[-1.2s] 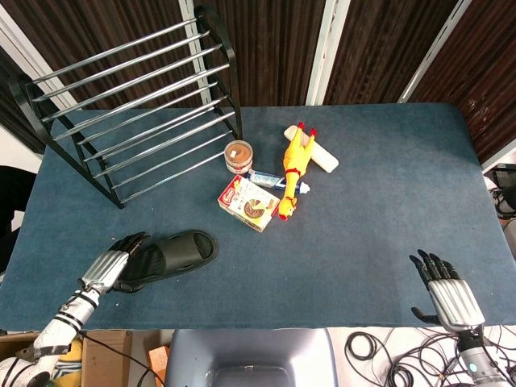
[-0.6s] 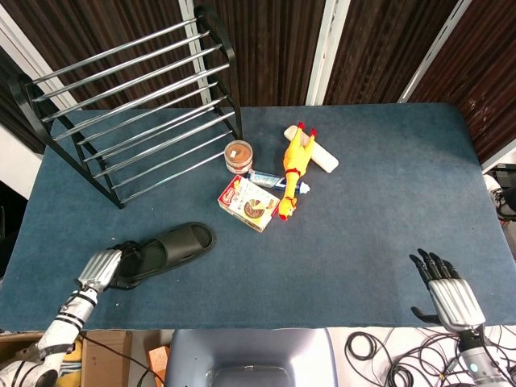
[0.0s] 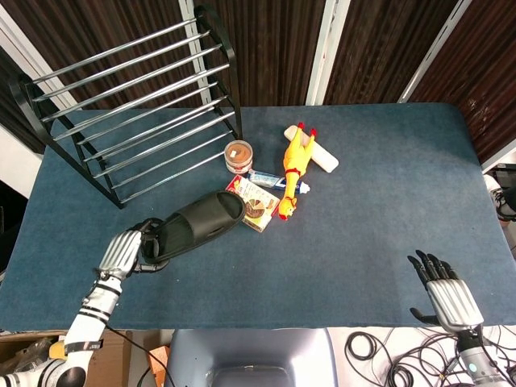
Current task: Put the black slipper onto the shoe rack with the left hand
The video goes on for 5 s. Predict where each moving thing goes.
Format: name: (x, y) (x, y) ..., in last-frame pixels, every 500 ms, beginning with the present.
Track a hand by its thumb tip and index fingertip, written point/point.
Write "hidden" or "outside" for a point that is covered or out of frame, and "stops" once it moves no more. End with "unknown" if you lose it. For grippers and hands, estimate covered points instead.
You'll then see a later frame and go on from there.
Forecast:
black slipper: (193, 227) (201, 186) (205, 151) (183, 120) (166, 107) (160, 111) (162, 115) (165, 119) (169, 119) stops
left robot hand: (167, 262)/(158, 227) (182, 226)/(165, 197) (190, 194)/(169, 164) (173, 163)/(149, 137) (162, 148)/(137, 125) (156, 151)/(133, 124) (157, 152)/(129, 119) (161, 154)/(129, 115) (170, 163)/(144, 116) (176, 164)/(152, 116) (185, 166)/(160, 120)

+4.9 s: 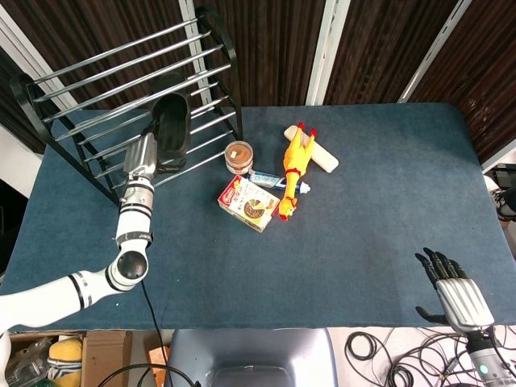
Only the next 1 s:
black slipper: (171, 121) (172, 110) (171, 110)
left robot hand: (181, 168)/(156, 120) (205, 160)/(180, 119) (201, 164)/(179, 117)

